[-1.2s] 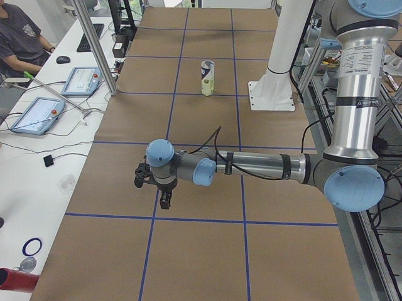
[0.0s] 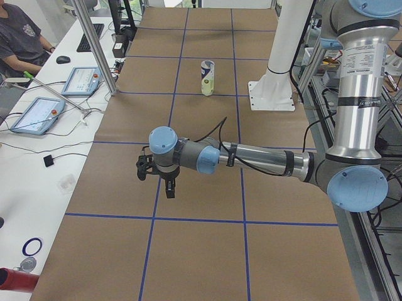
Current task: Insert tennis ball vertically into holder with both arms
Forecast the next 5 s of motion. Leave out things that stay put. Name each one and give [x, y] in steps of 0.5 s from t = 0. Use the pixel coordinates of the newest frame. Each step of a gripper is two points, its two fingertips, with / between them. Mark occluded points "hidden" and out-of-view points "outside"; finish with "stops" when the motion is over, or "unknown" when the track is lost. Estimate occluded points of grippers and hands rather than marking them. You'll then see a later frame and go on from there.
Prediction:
robot's left gripper: [172, 195]/[172, 174] [173, 197]/[175, 177] [173, 202]/[177, 182] [175, 206]/[179, 185] [175, 207]/[179, 186] [173, 206]/[177, 185] [173, 205]/[177, 185] [174, 207]/[178, 186] stops

